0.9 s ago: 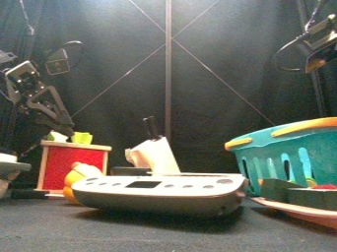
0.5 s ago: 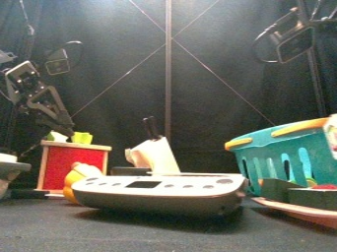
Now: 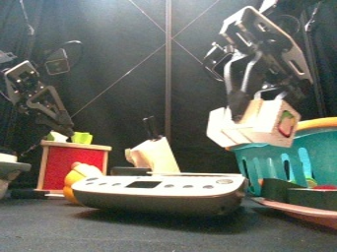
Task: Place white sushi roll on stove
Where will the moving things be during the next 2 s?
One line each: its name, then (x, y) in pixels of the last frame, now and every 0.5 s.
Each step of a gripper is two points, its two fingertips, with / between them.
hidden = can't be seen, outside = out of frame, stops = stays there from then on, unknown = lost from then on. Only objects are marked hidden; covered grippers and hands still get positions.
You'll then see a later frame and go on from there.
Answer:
white sushi roll: (255, 124) (202, 136) (196, 144) (191, 152) (191, 157)
right gripper: (236, 122)/(265, 122) (183, 133)/(214, 136) (176, 141)/(210, 146) (167, 145)/(210, 156) (161, 144)/(213, 162)

